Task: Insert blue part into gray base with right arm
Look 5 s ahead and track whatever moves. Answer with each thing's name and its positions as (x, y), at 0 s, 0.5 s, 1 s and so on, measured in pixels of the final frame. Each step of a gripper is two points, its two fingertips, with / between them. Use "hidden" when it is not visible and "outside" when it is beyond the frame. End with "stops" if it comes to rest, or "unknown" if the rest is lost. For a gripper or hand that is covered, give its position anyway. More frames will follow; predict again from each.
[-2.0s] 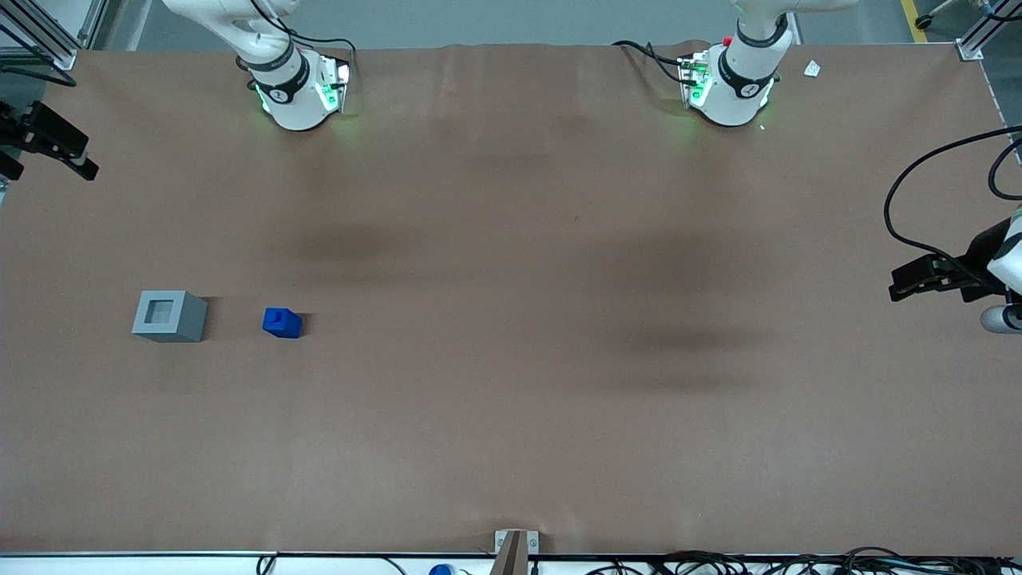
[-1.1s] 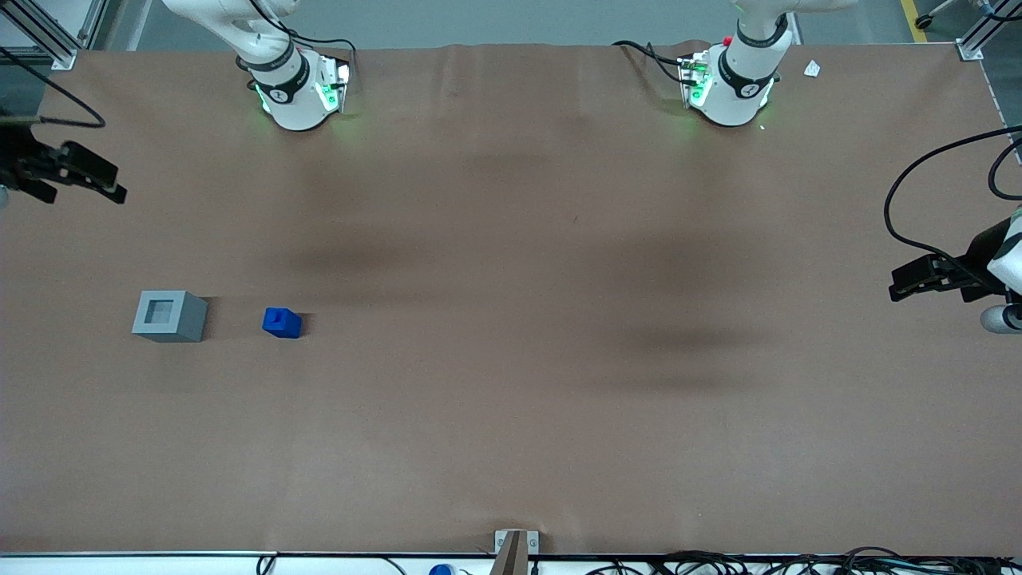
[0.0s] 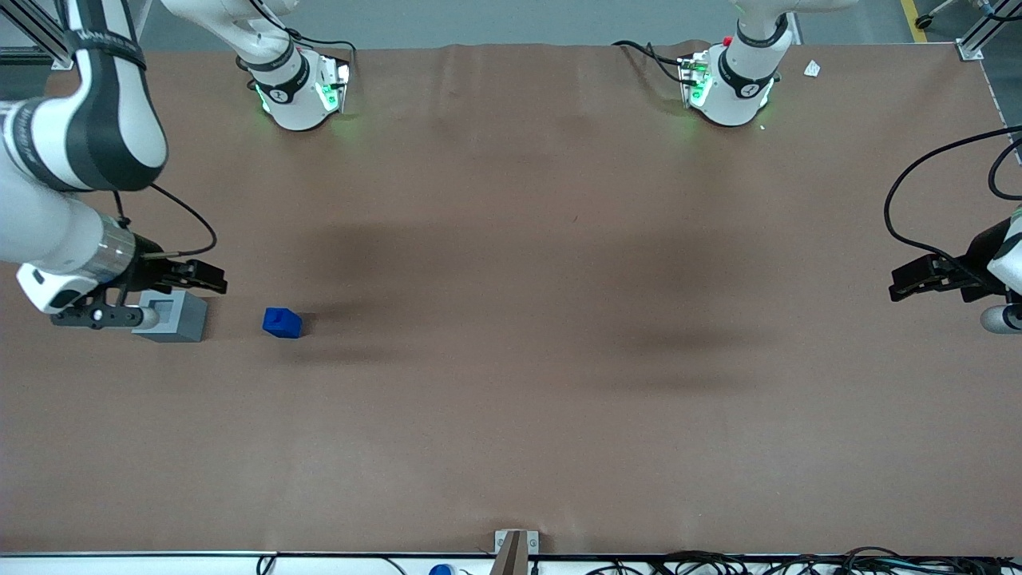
blue part: (283, 323) (283, 323) (283, 323) (283, 323) (283, 323) (282, 323) (281, 324) (241, 324) (194, 320) (162, 314) (142, 309)
gripper: (174, 288)/(224, 288) (217, 309)/(264, 308) (242, 322)/(285, 321) (251, 322)/(293, 321) (257, 324)/(297, 323) (264, 323)/(295, 322) (267, 324)/(289, 324) (226, 323)/(249, 324) (175, 318)/(198, 319) (140, 312)/(163, 313) (123, 308)/(146, 308)

